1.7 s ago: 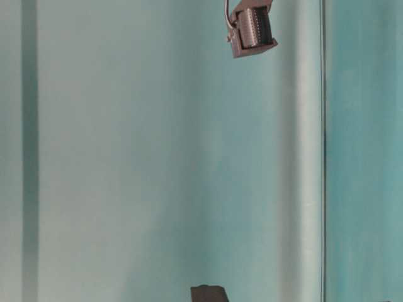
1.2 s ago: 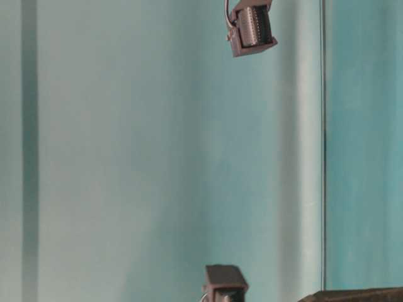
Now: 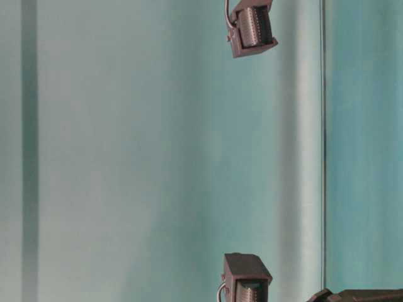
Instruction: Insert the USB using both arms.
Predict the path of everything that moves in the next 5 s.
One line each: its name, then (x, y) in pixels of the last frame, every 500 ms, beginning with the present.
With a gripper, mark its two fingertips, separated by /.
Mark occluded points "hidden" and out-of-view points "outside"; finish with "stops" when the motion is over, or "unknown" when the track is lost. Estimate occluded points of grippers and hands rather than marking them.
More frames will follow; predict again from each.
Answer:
black USB plug cable: hidden hidden hidden (292, 6) (251, 13) (229, 14) (244, 16) (231, 51) (228, 71) (226, 86) (225, 101)
black USB socket cable: hidden hidden hidden hidden hidden (260, 281) (248, 245) (252, 231) (258, 209) (258, 205) (258, 201)
left gripper: outside outside outside outside outside (247, 279)/(270, 280) (231, 232)/(254, 226) (234, 210)/(259, 205) (235, 179)/(261, 173) (232, 170)/(259, 164) (229, 161)/(256, 156)
right gripper: outside outside outside outside (251, 9)/(261, 3) (225, 10)/(240, 5) (237, 17)/(252, 9) (224, 56)/(241, 48) (220, 76)/(238, 69) (218, 92)/(237, 85) (216, 108)/(236, 100)

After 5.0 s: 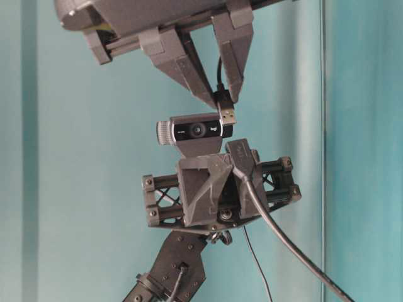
black USB plug cable: (225, 101) (233, 107) (237, 109) (240, 110) (243, 111) (249, 110) (246, 110) (239, 105) (258, 104) hidden hidden
black USB socket cable: (258, 201) (261, 199) (264, 198) (268, 197) (271, 196) (274, 194) (272, 193) (267, 190) (280, 191) hidden hidden
left gripper: (229, 161)/(256, 156) (232, 157)/(258, 151) (235, 154)/(261, 149) (239, 153)/(265, 148) (243, 151)/(269, 147) (246, 147)/(272, 142) (243, 137)/(268, 134) (234, 131)/(261, 128) (254, 139)/(277, 135) outside outside
right gripper: (216, 108)/(236, 101) (223, 114)/(243, 106) (227, 116)/(247, 109) (231, 120)/(251, 112) (235, 123)/(255, 114) (240, 123)/(261, 116) (238, 124)/(260, 118) (231, 118)/(252, 112) (202, 119)/(248, 113) (169, 103)/(215, 94) (131, 73)/(163, 60)

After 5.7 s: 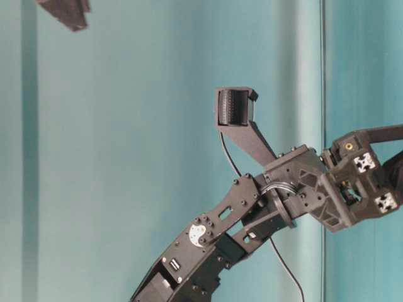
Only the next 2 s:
right gripper: (78, 30)/(88, 11) (89, 25)/(98, 7) (100, 21)/(109, 3) (133, 12)/(141, 1) (165, 4)/(173, 0)

